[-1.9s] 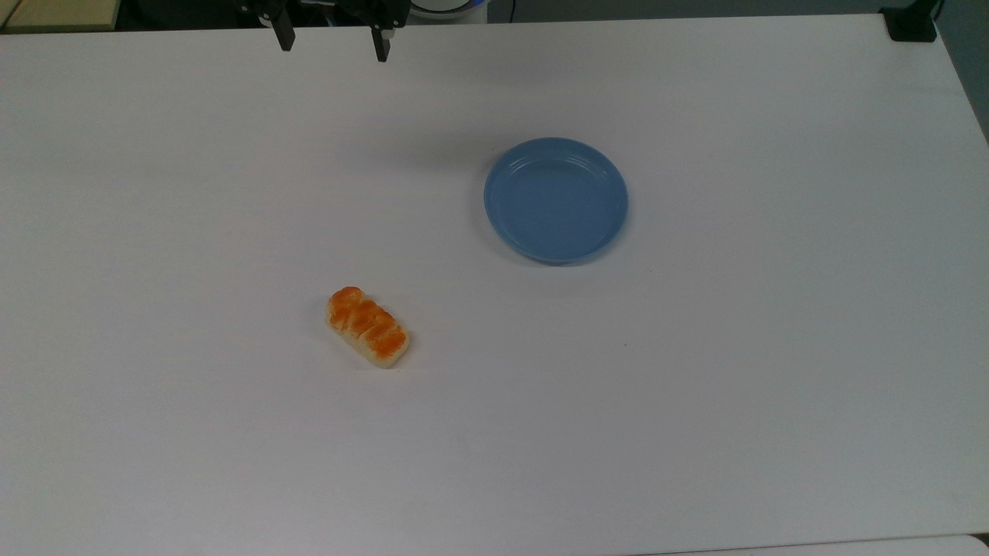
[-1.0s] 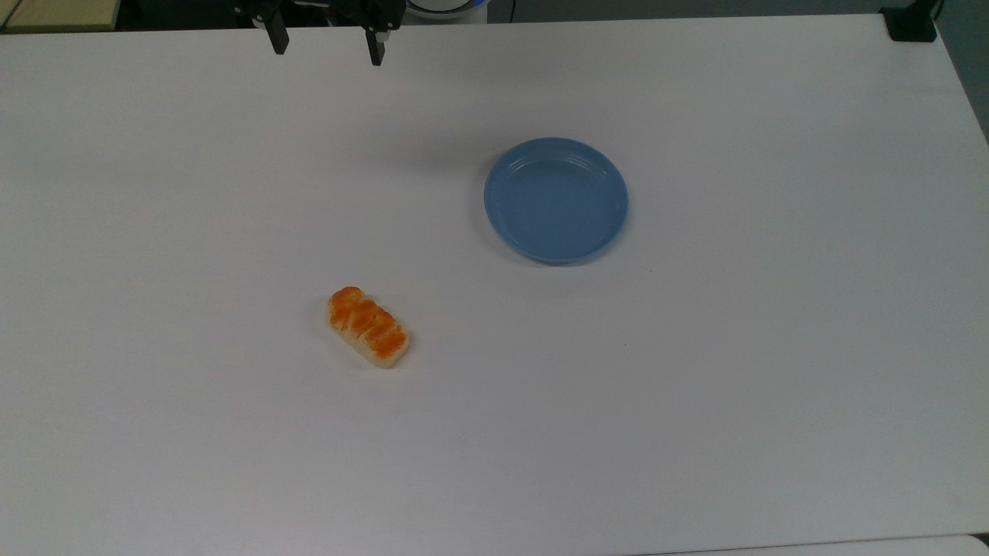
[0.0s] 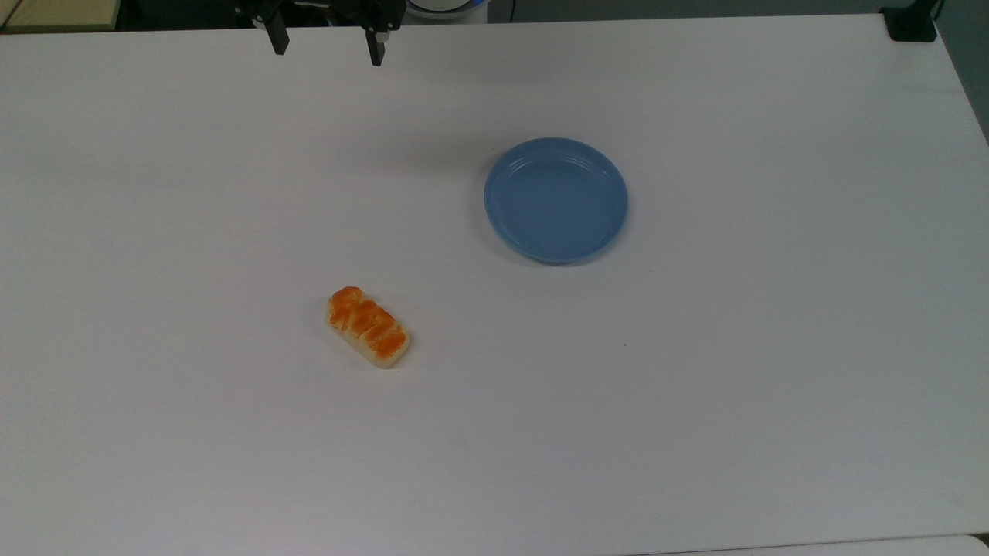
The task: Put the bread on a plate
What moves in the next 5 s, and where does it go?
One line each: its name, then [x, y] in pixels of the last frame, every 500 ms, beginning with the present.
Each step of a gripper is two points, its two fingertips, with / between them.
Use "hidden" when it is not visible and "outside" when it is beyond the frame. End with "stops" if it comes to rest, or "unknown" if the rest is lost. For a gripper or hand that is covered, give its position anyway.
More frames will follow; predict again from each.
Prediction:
gripper: [287, 48]/[375, 60] [288, 53]/[375, 65] [282, 69]/[367, 83] [279, 79]/[365, 93] [274, 89]/[360, 101] [252, 153]/[339, 147] [266, 230]/[337, 197] [299, 284]/[359, 244] [335, 310]/[389, 267] [336, 341]/[388, 299] [349, 340]/[372, 325]

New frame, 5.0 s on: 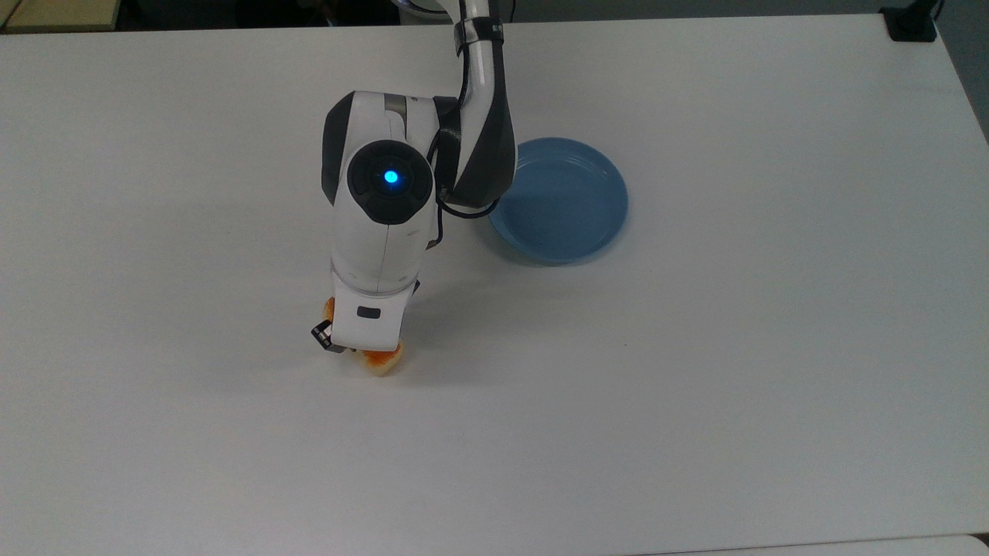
golden bread roll: [363, 332] [361, 305] [375, 190] [465, 125] [539, 136] [555, 177] [546, 195] [551, 201] stops
gripper: [349, 340]/[373, 324] [340, 321]/[363, 307] [350, 209]/[378, 196] [447, 123]/[479, 118] [534, 131]/[561, 128] [545, 174]/[570, 173] [527, 186]/[570, 187] [520, 183]/[584, 185] [495, 172]/[564, 179] [394, 105]/[475, 122] [284, 24]/[373, 39]

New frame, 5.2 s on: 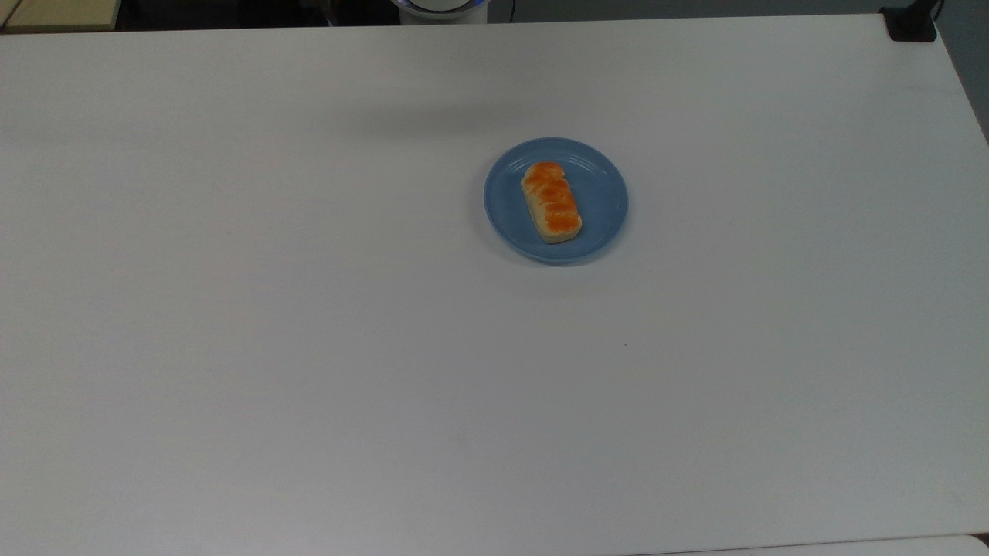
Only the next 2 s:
gripper: outside/[325, 2] outside outside outside [285, 27]/[373, 37]

